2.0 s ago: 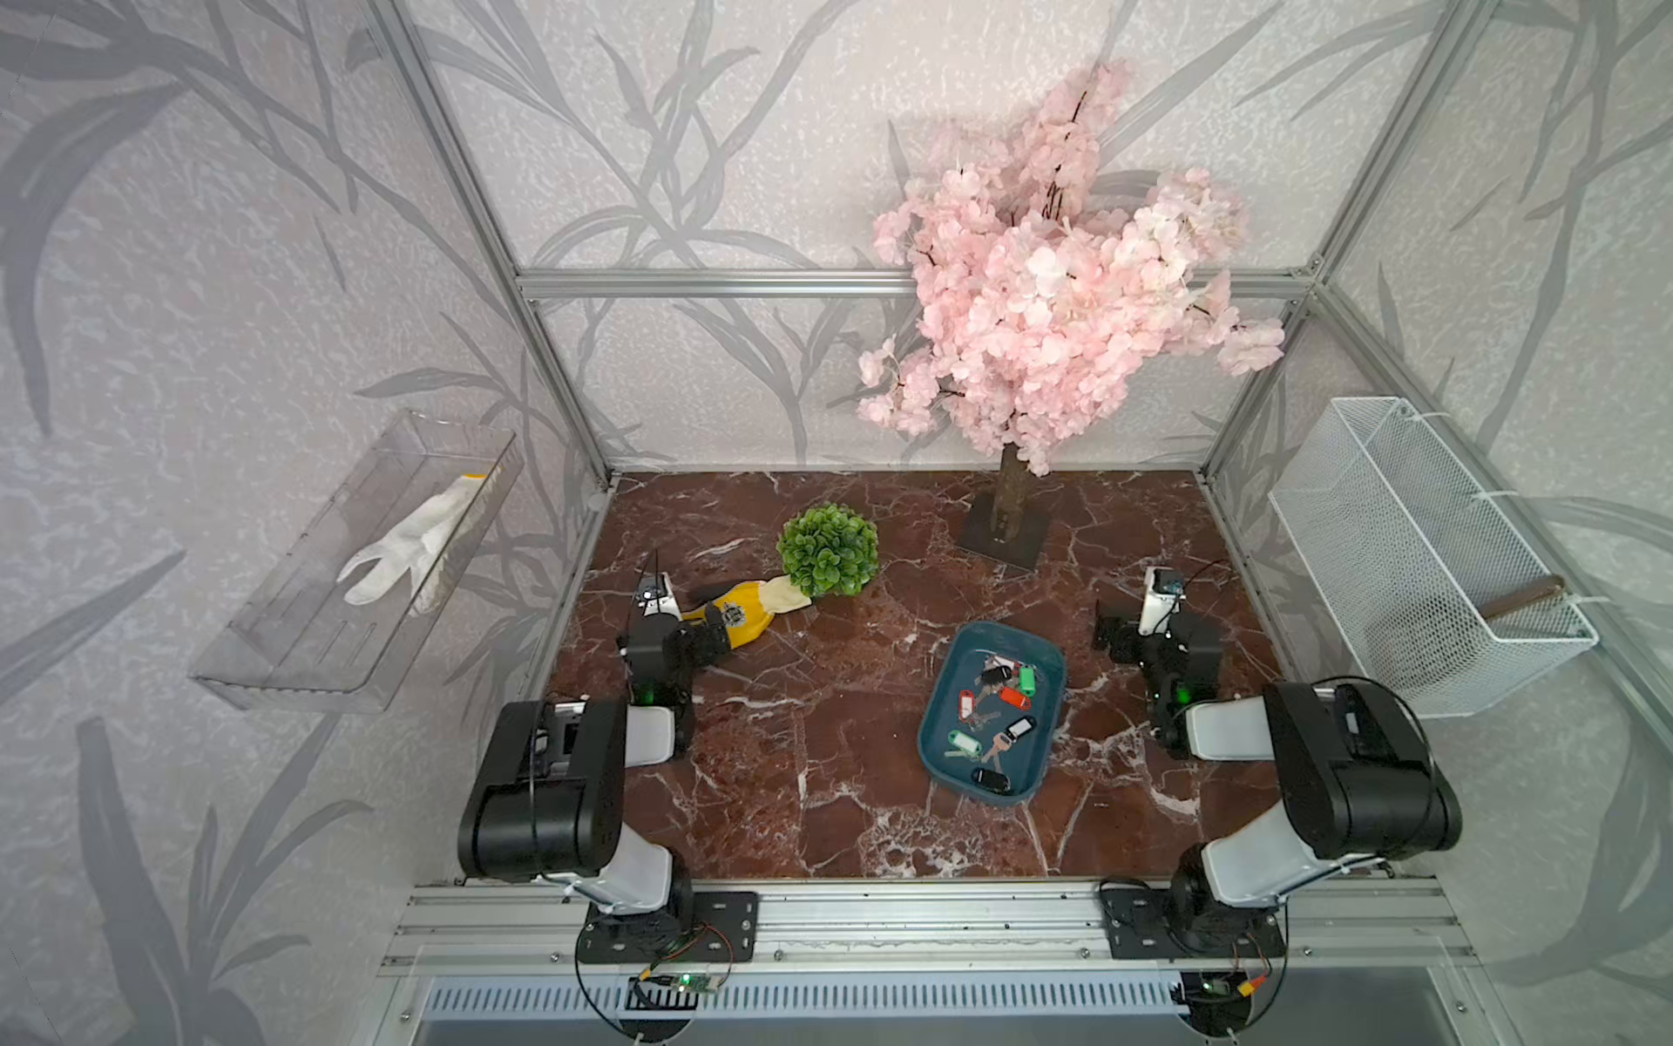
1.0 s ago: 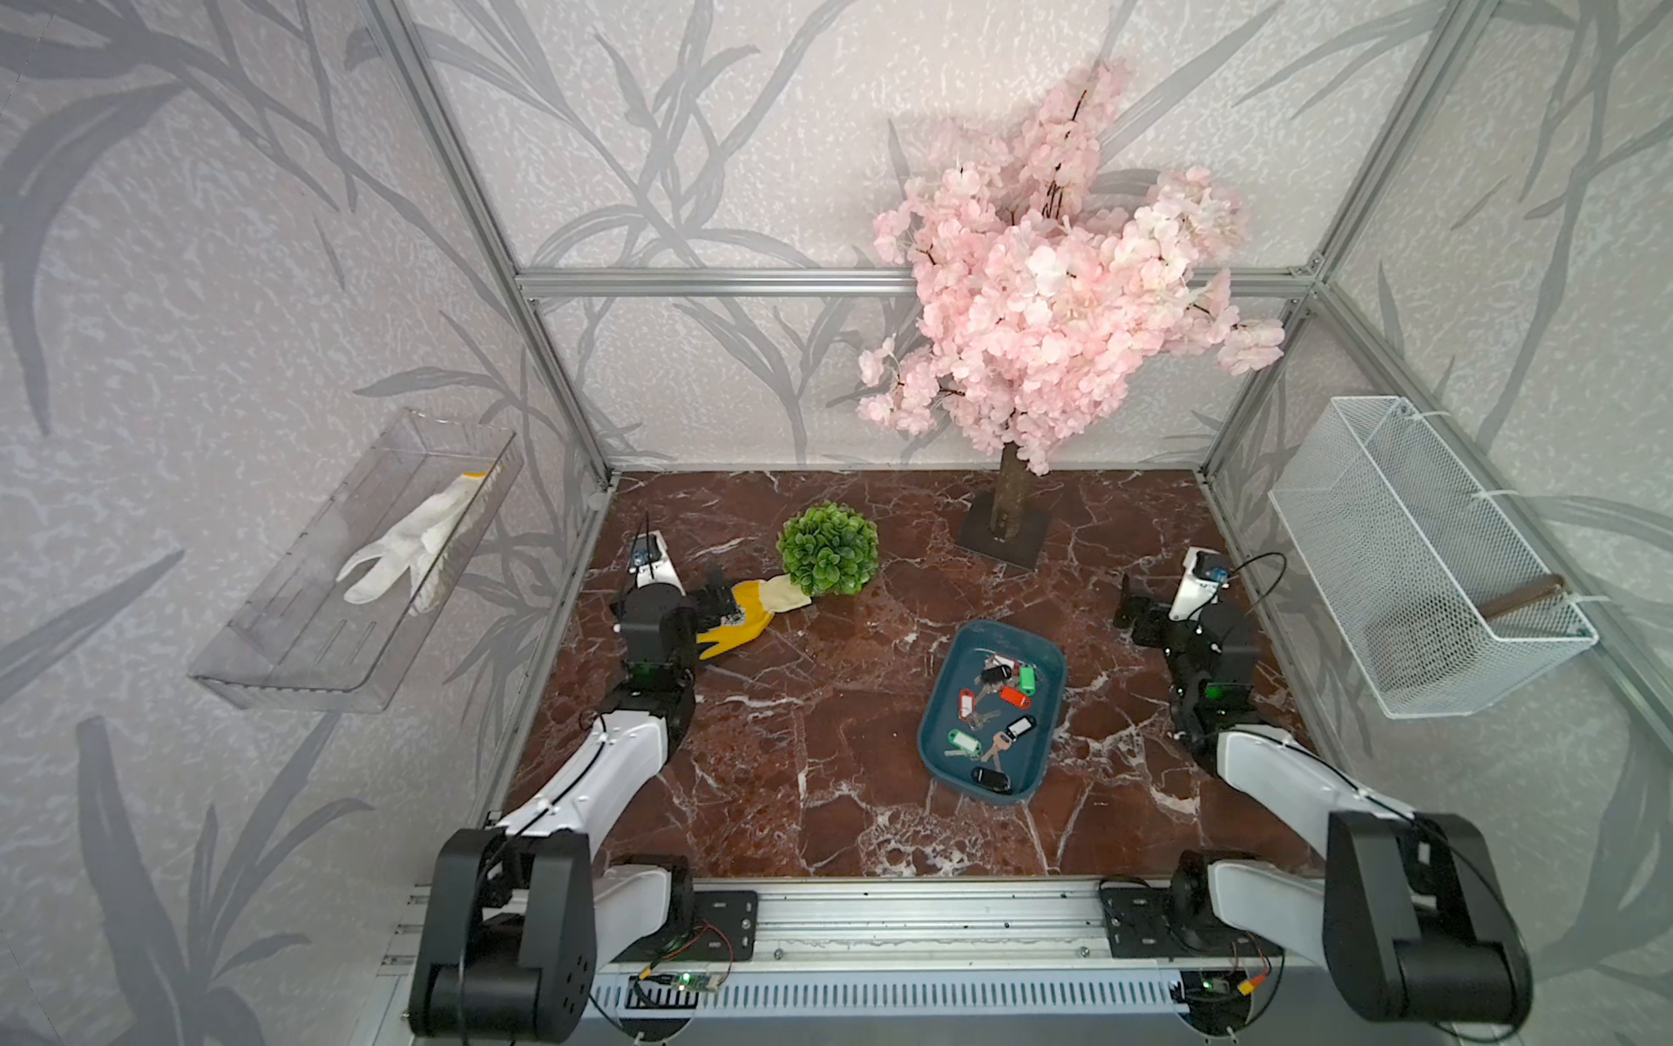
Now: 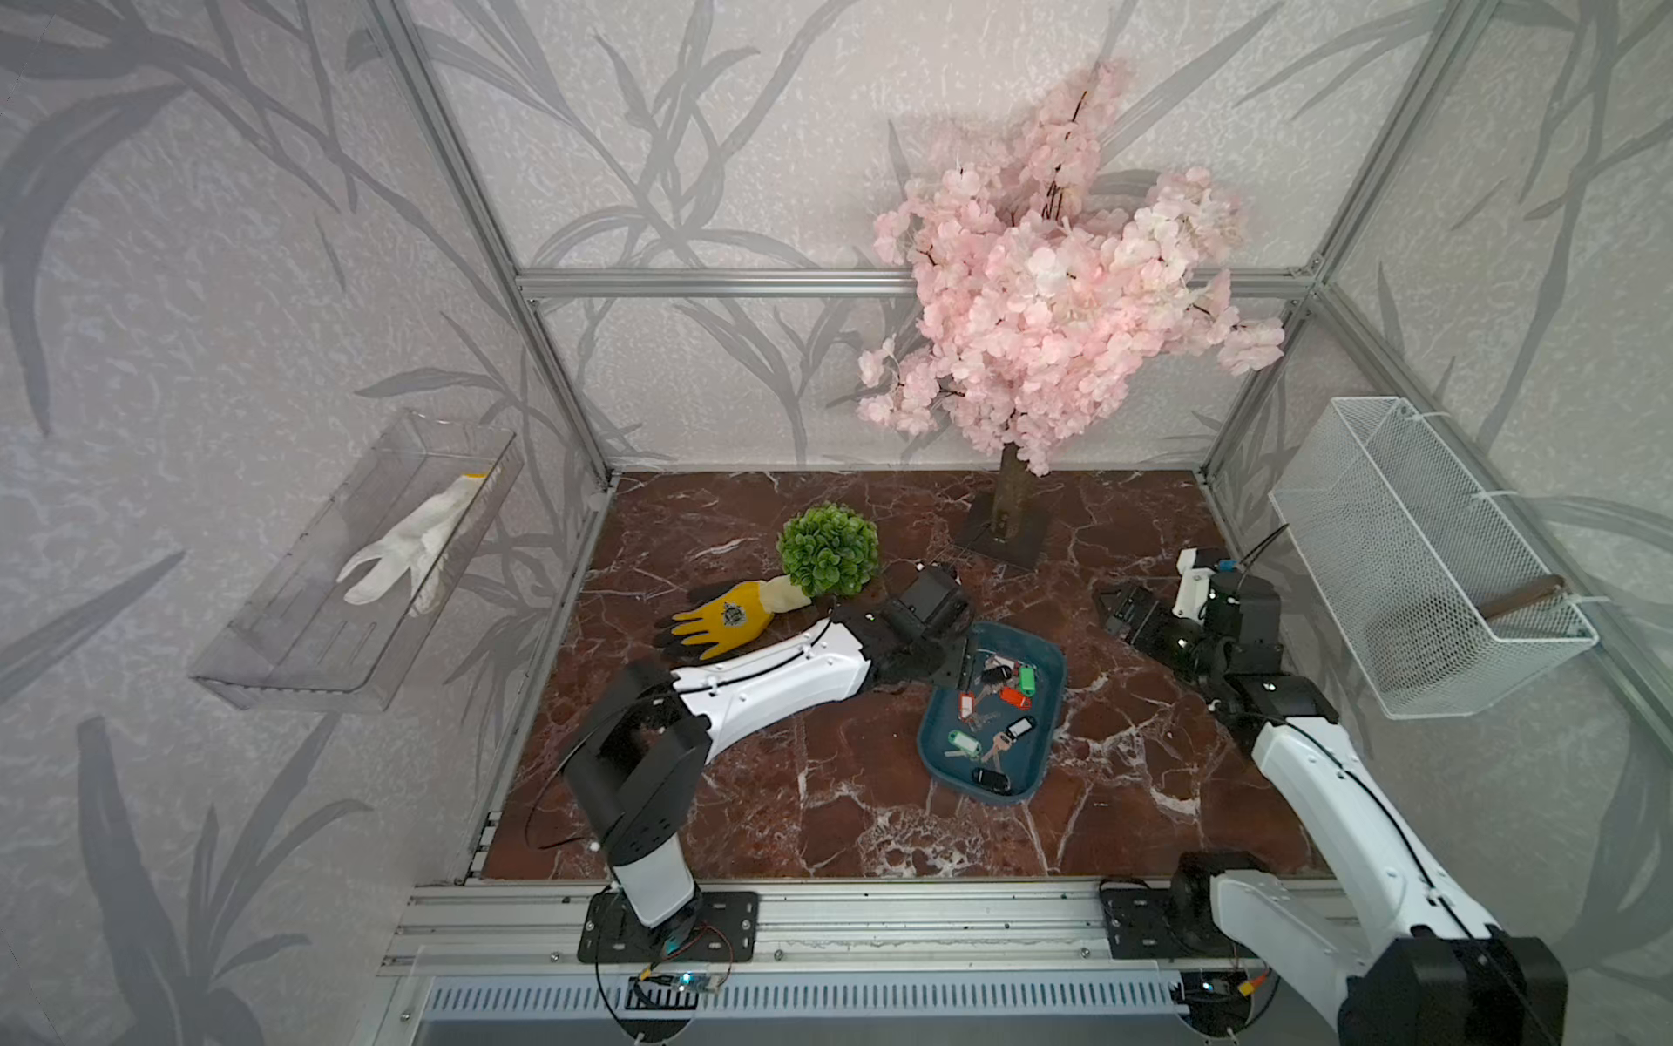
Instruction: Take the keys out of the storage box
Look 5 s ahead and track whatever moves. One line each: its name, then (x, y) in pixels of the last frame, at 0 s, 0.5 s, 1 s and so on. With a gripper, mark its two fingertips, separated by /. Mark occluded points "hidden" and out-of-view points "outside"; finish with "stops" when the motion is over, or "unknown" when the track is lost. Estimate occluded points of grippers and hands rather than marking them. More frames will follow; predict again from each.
teal storage box: (991, 711) (991, 711) (999, 709) (962, 709) (878, 698) (842, 698) stops
key with red tag: (970, 714) (970, 714) (975, 714) (938, 717) (855, 709) (823, 711) (823, 711) hidden hidden hidden hidden
key with black tag: (1009, 737) (1009, 737) (1014, 735) (980, 732) (897, 717) (868, 717) stops
key with black tag: (991, 677) (991, 677) (993, 675) (954, 677) (865, 669) (834, 669) (834, 669) hidden hidden hidden hidden
key with orange-red tag: (1012, 696) (1012, 696) (1012, 693) (978, 693) (889, 680) (857, 677) hidden hidden hidden hidden hidden
key with bright green tag: (1027, 680) (1027, 680) (1027, 675) (991, 672) (897, 659) (868, 656) hidden hidden hidden hidden hidden
key with red tag: (993, 664) (993, 664) (993, 662) (957, 662) (865, 651) (836, 651) (836, 651) hidden hidden hidden hidden
key with pale green tag: (962, 745) (962, 745) (970, 745) (936, 751) (857, 743) (826, 745) stops
key with black fob: (991, 779) (991, 779) (999, 777) (973, 777) (899, 764) (868, 761) stops
robot's left gripper: (924, 651)/(968, 662) (940, 660)/(961, 664) (947, 664)/(952, 665) (906, 669)/(909, 669) (820, 670)/(823, 670) (780, 663)/(791, 662) (719, 659)/(756, 645) (649, 696)/(707, 654) stops
robot's right gripper: (1096, 594)/(1142, 621) (1095, 596)/(1142, 624) (1094, 600)/(1142, 627) (1094, 602)/(1142, 627) (1054, 603)/(1106, 610) (920, 649)/(963, 625) (838, 702)/(866, 671) (814, 720)/(830, 697) (812, 721)/(826, 702) (813, 720)/(819, 711) (833, 709)/(833, 709)

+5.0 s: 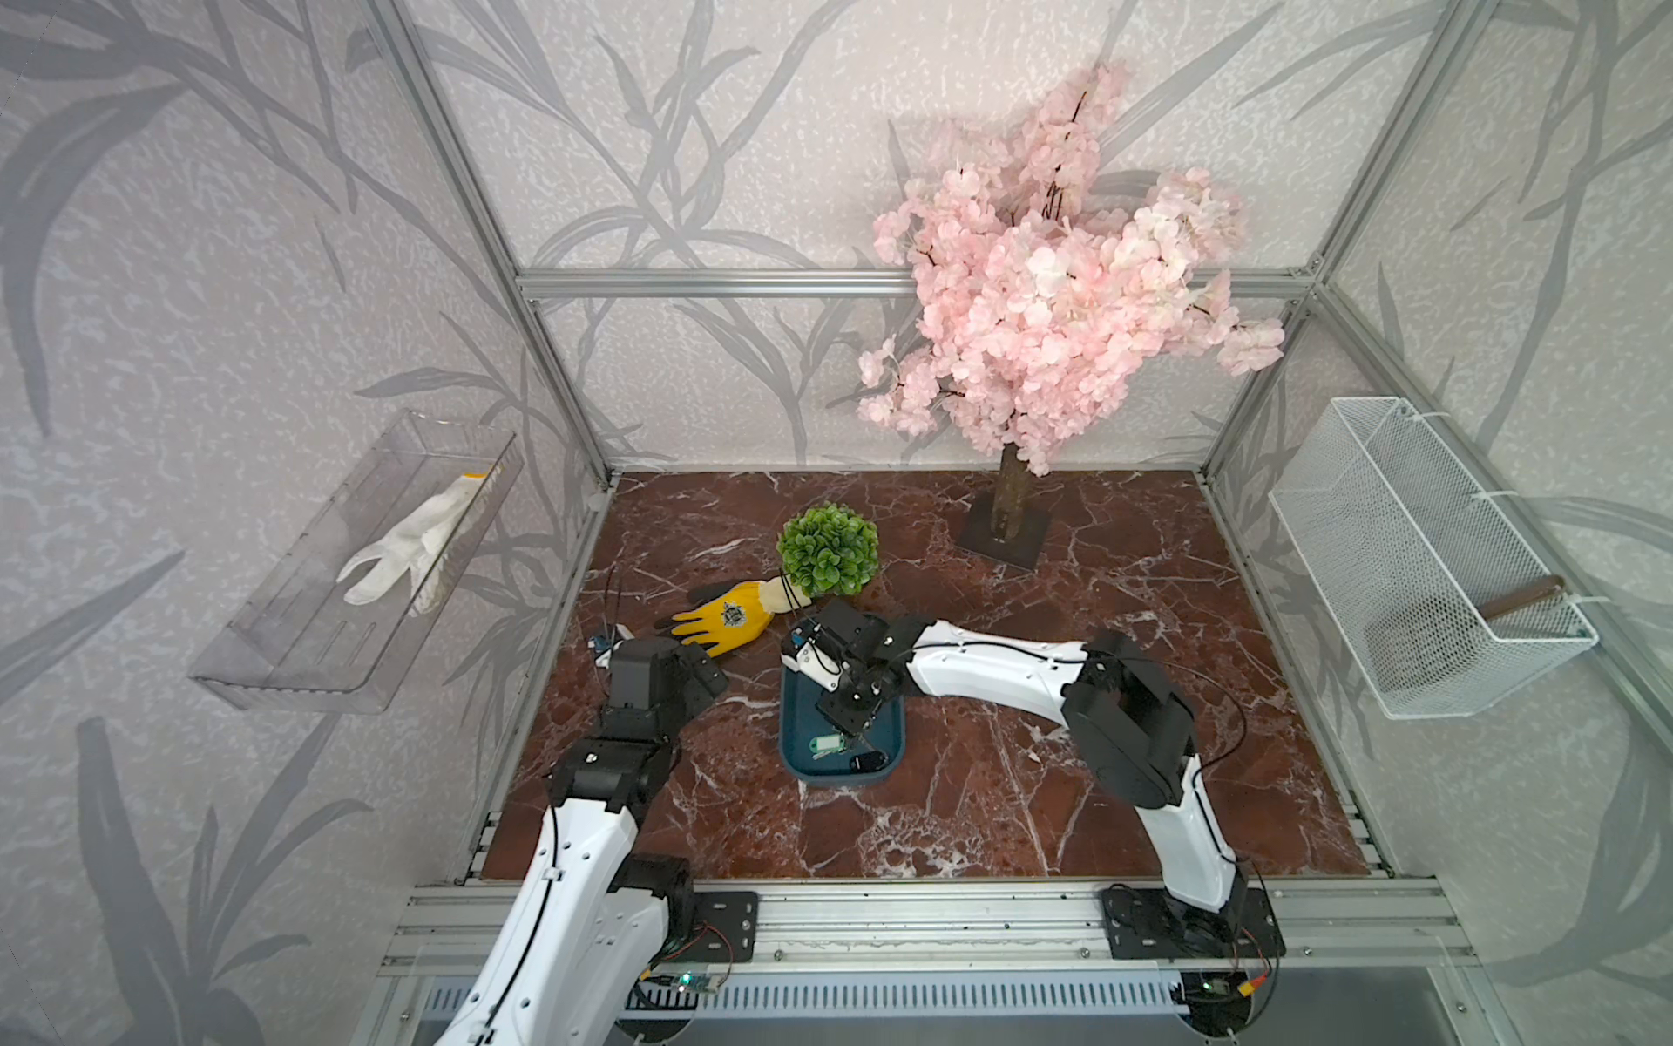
robot's left gripper: (645, 704)/(702, 660) (656, 687)/(714, 648) (677, 682)/(733, 647) (702, 674)/(752, 646) (745, 676)/(790, 659) (804, 684)/(847, 683) (857, 694)/(889, 698) (862, 715)/(884, 719) (864, 707)/(885, 711) (865, 712)/(874, 714) (867, 701)/(867, 701)
robot's right gripper: (832, 712)/(832, 712) (916, 611)/(916, 611) (943, 603)/(943, 603) (935, 599)/(935, 599) (934, 595)/(954, 589) (978, 565)/(1020, 554) (1014, 576)/(1072, 566) stops

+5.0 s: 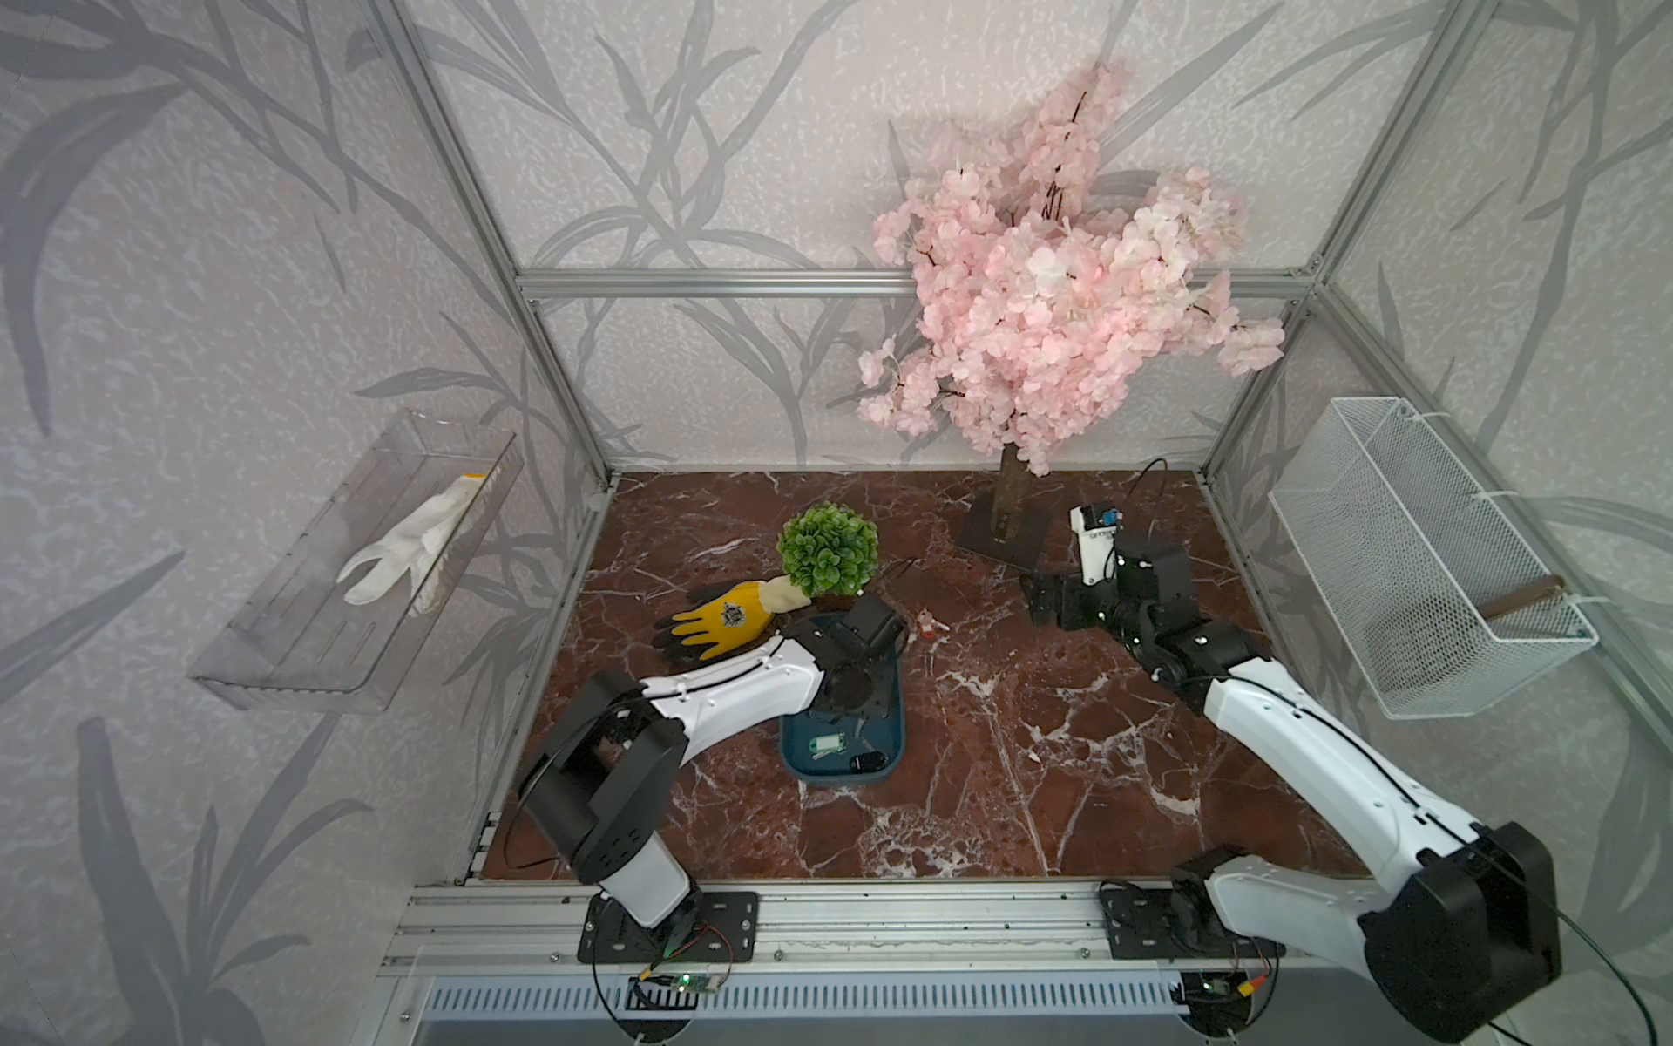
robot's left gripper: (866, 698)/(867, 698) (884, 643)/(884, 643) (940, 648)/(940, 648) (941, 663)/(941, 663) (933, 662)/(947, 668) (912, 628)/(942, 638) (812, 638)/(852, 641) (824, 654)/(854, 656) (841, 650)/(861, 652) stops
robot's right gripper: (1023, 577)/(1083, 568) (1050, 568)/(1115, 561) (1065, 572)/(1133, 567) (1072, 571)/(1141, 568) (1072, 574)/(1141, 570) (1072, 575)/(1141, 570) (1055, 585)/(1118, 571) (1008, 641)/(1054, 610) (993, 657)/(1038, 619) stops

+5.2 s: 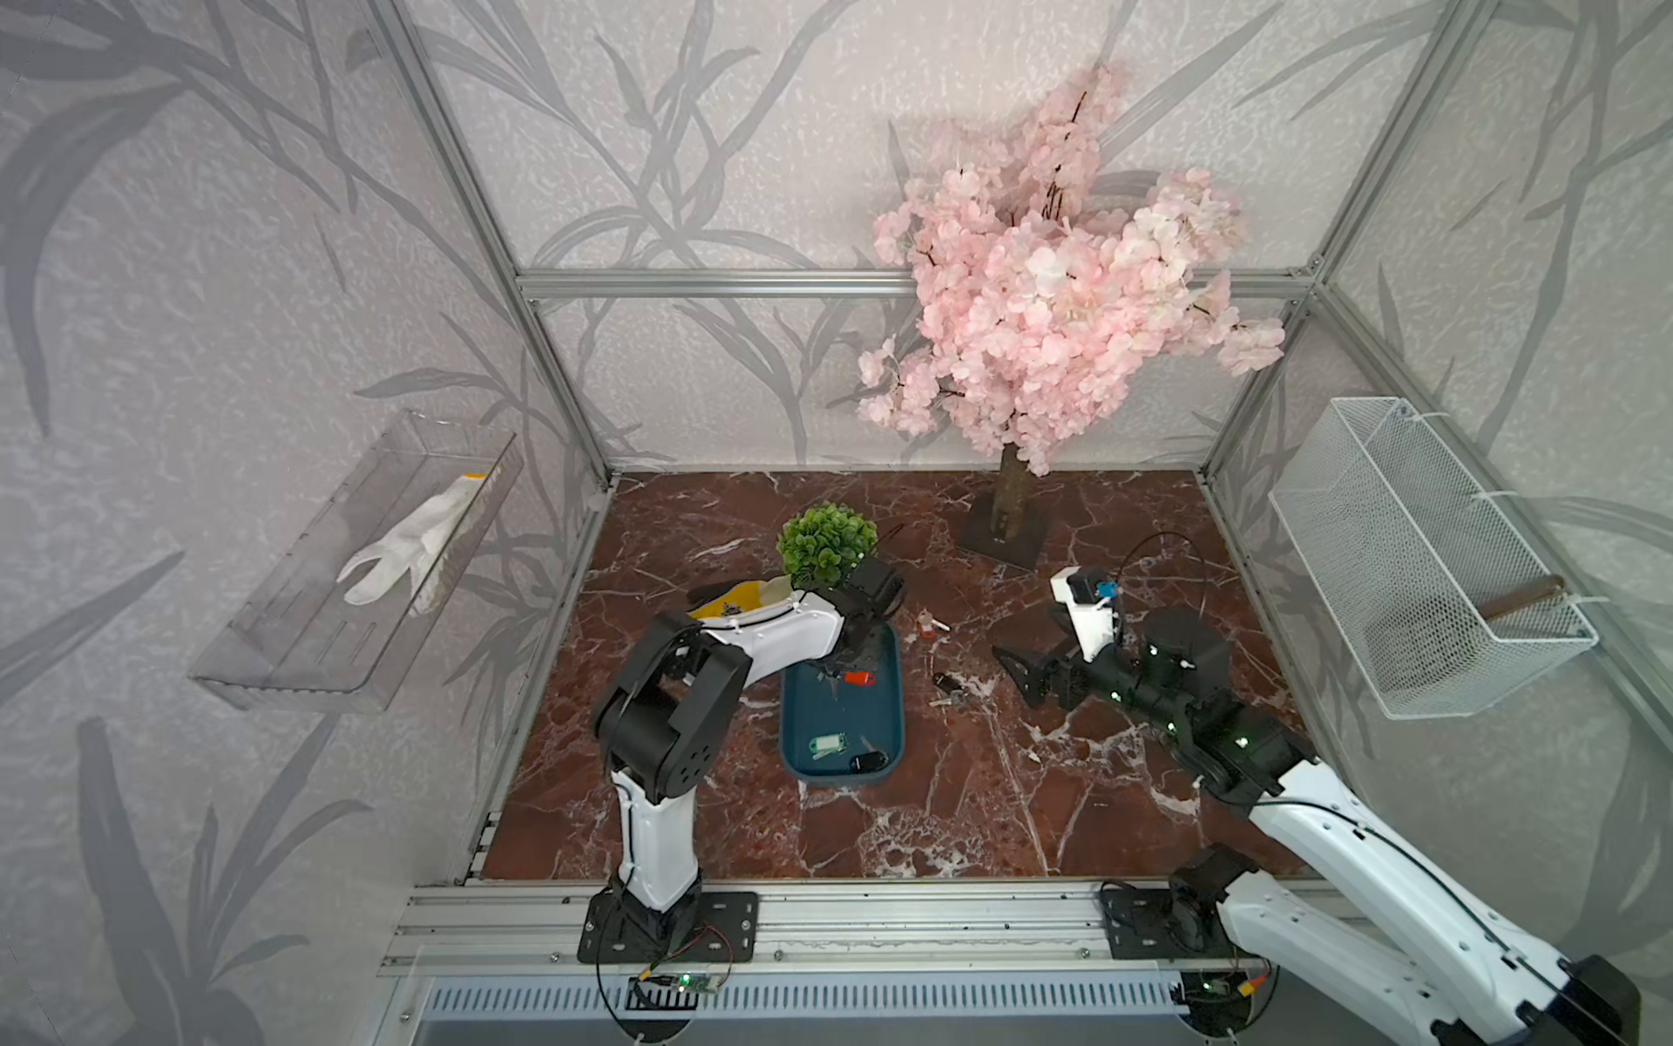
key with black tag: (831, 669) hidden hidden hidden hidden hidden hidden hidden (944, 732) stops
robot's left gripper: (843, 655)/(845, 655) (833, 650)/(833, 650) (854, 636)/(854, 636) (933, 668)/(933, 668) (948, 708)/(948, 708) (947, 720)/(947, 720) (954, 726)/(955, 727) (947, 724)/(962, 735) (923, 663)/(957, 681) (821, 652)/(860, 658) (806, 678)/(842, 684)
robot's right gripper: (995, 650)/(1042, 612) (1000, 641)/(1052, 606) (1018, 620)/(1077, 591) (1052, 598)/(1120, 579) (1084, 593)/(1159, 586) stops

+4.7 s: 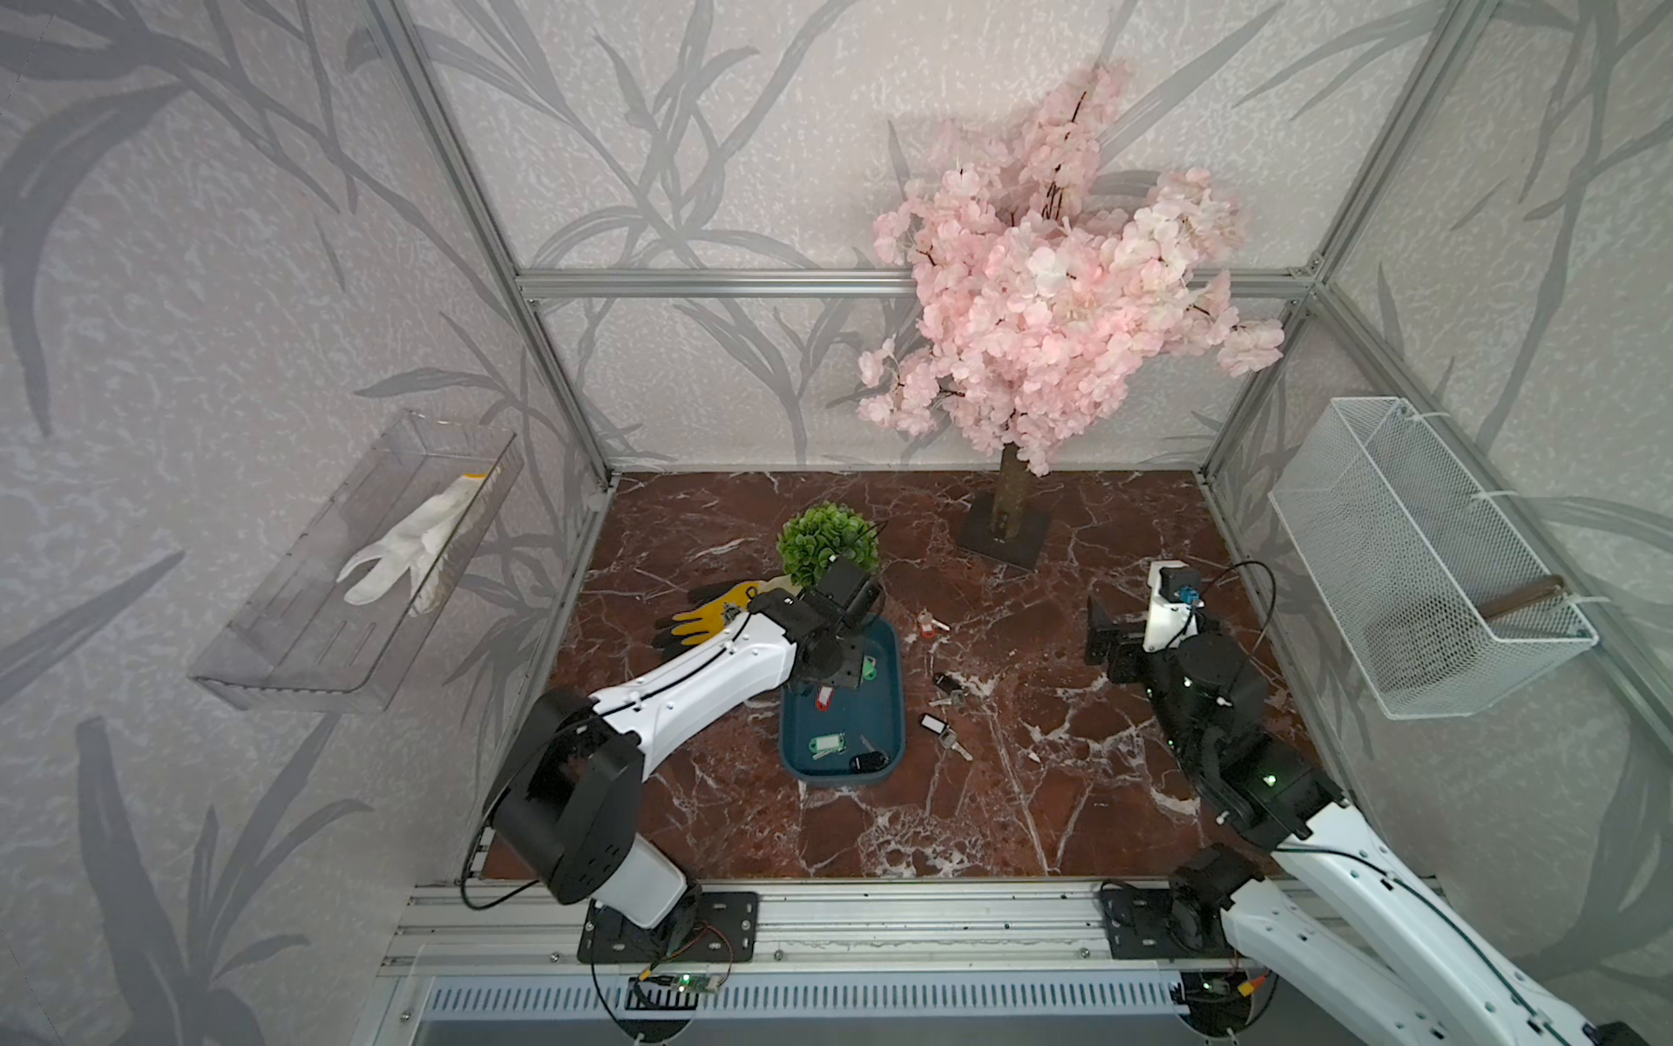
key with orange-red tag: (826, 688) (826, 688) (826, 688) hidden hidden hidden hidden hidden hidden (944, 816) (944, 816)
robot's left gripper: (810, 664)/(847, 670) (806, 682)/(838, 687) (813, 689)/(833, 691) (824, 692)/(824, 692) (855, 676)/(855, 676) (933, 726)/(933, 726) (940, 785)/(940, 785) (936, 789)/(936, 789) (936, 796)/(937, 798) (942, 761)/(957, 783) (864, 654)/(908, 674)
robot's right gripper: (1091, 599)/(1167, 595) (1092, 598)/(1168, 595) (1092, 598)/(1168, 595) (1092, 602)/(1167, 599) (1093, 601)/(1168, 598) (1092, 593)/(1167, 591) (1085, 590)/(1160, 588) (1085, 589)/(1160, 587) (1087, 588)/(1163, 587) (1085, 590)/(1159, 587) (1041, 584)/(1109, 568)

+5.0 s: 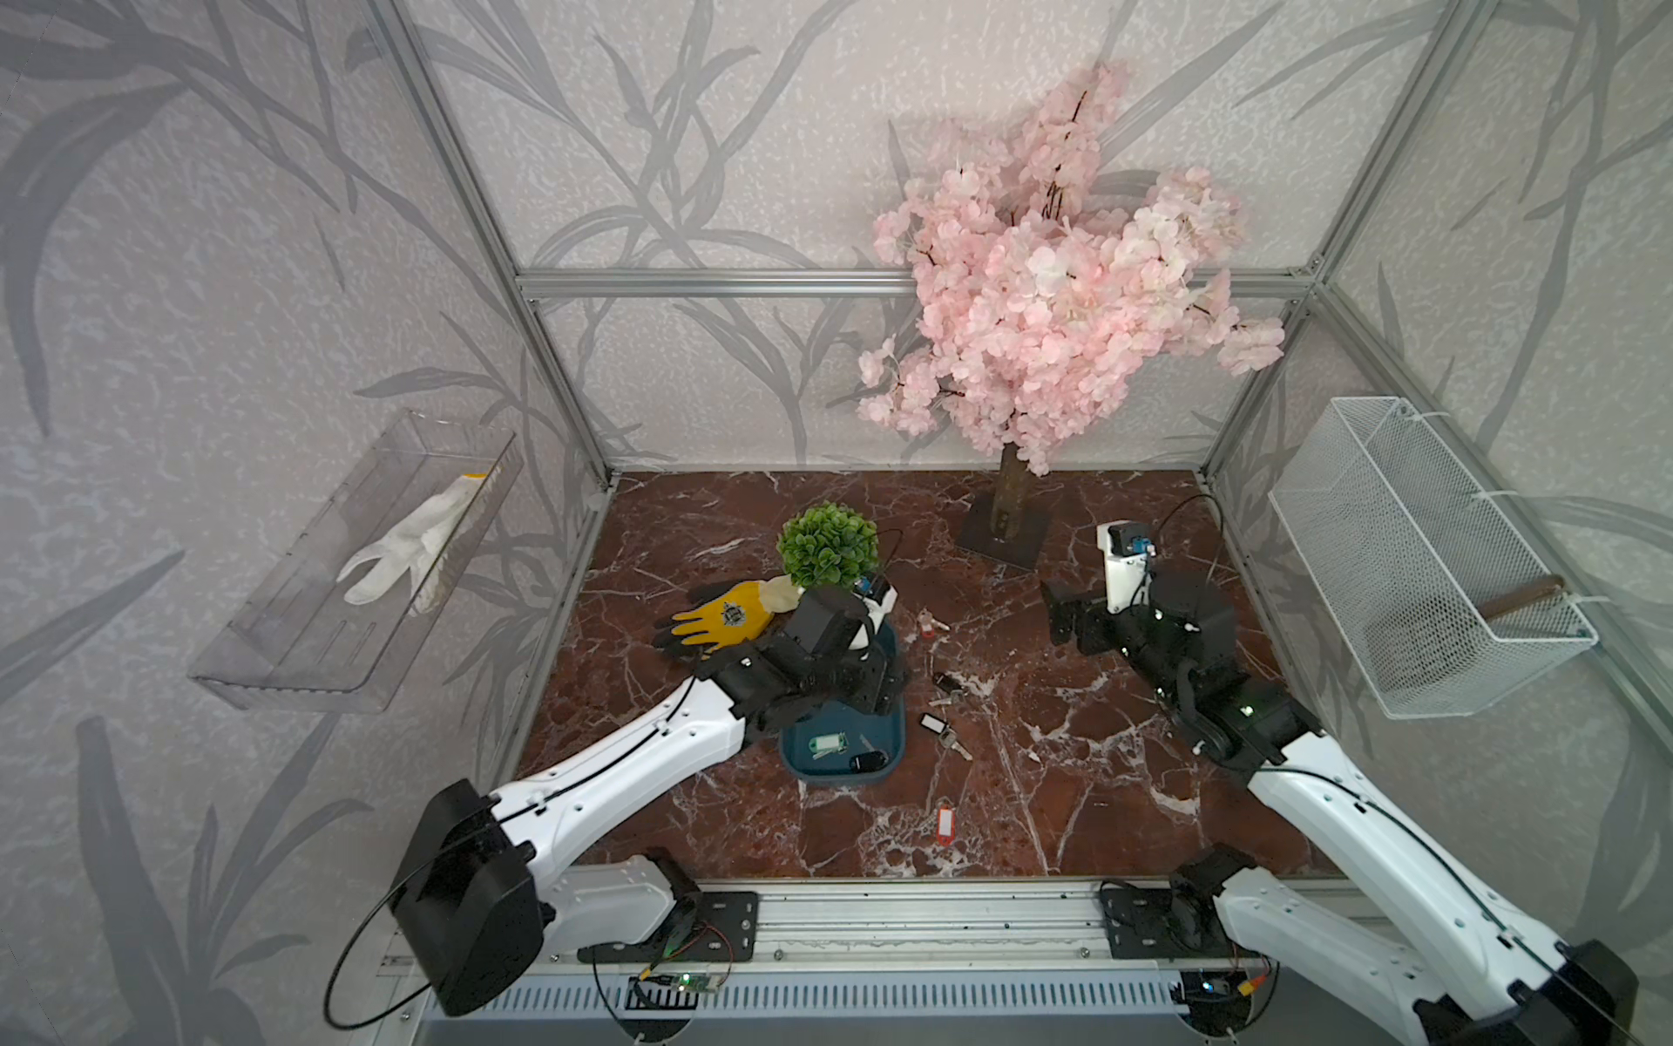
robot's left gripper: (864, 655)/(908, 674) (740, 654)/(789, 633) (756, 689)/(790, 661) (768, 714)/(797, 692) (755, 721)/(788, 702) (756, 720)/(788, 701) (756, 719)/(788, 700) (755, 718)/(789, 699) (754, 711)/(788, 691) (739, 692)/(785, 669) (711, 674)/(766, 647)
robot's right gripper: (1041, 584)/(1109, 568) (925, 624)/(968, 584) (864, 663)/(891, 621) (849, 671)/(875, 636) (847, 670)/(871, 639) (843, 674)/(864, 651) (844, 681)/(855, 669) (847, 678)/(852, 672) (852, 666)/(853, 666) (891, 620)/(891, 620) (993, 594)/(993, 594)

